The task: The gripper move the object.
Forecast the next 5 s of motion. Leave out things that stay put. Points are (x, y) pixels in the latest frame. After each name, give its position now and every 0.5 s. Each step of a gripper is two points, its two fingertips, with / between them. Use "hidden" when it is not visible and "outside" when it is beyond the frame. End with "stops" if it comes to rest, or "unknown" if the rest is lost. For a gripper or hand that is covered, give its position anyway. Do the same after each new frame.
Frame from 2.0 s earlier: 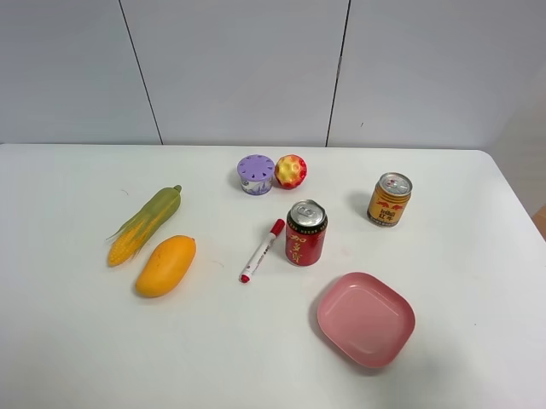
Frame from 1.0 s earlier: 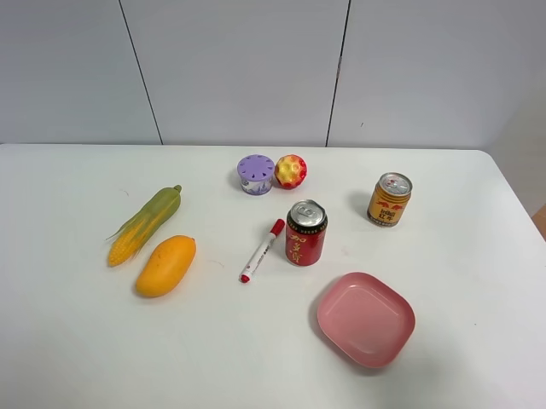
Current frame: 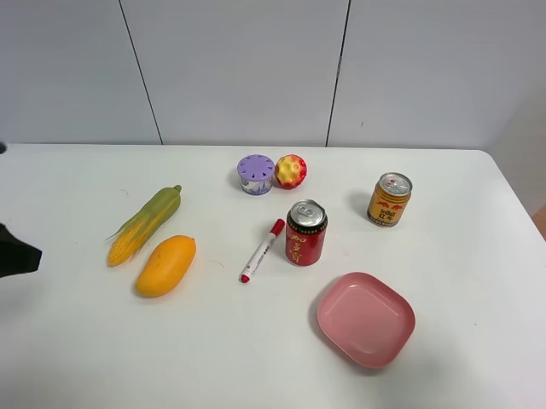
orange mango: (165, 266) (165, 266) (165, 266) (166, 266) (179, 275) (176, 269) (195, 189) (217, 112) (294, 114) (376, 133) (409, 167)
black robot gripper: (38, 264)/(7, 237) (141, 231)/(104, 210) (177, 258)/(140, 232) (191, 278)/(150, 252) (196, 291)/(164, 262) (190, 282)/(165, 257) (204, 207)/(184, 177) (220, 135)/(205, 101) (288, 142)/(285, 103) (373, 159)/(363, 120) (412, 189)/(396, 152)

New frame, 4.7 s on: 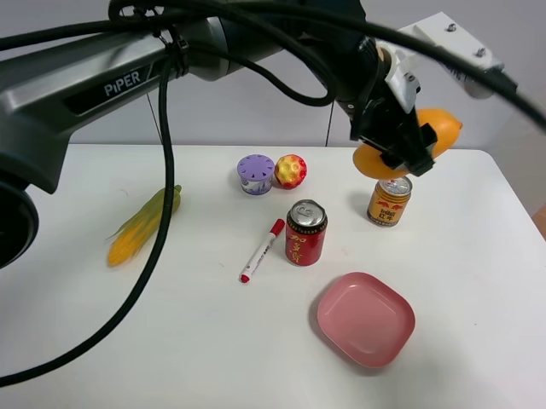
orange mango: (407, 144) (411, 180) (415, 216) (406, 236) (394, 239) (389, 245) (391, 248) stops
black robot gripper: (407, 168)/(392, 130) (415, 201)/(398, 165) (424, 235)/(405, 201) (410, 258)/(400, 221) (393, 263)/(391, 224) (387, 269)/(388, 230) (391, 272)/(389, 232) (397, 275)/(390, 233) (404, 279)/(381, 231) (461, 177)/(429, 137) (333, 51)/(307, 17)

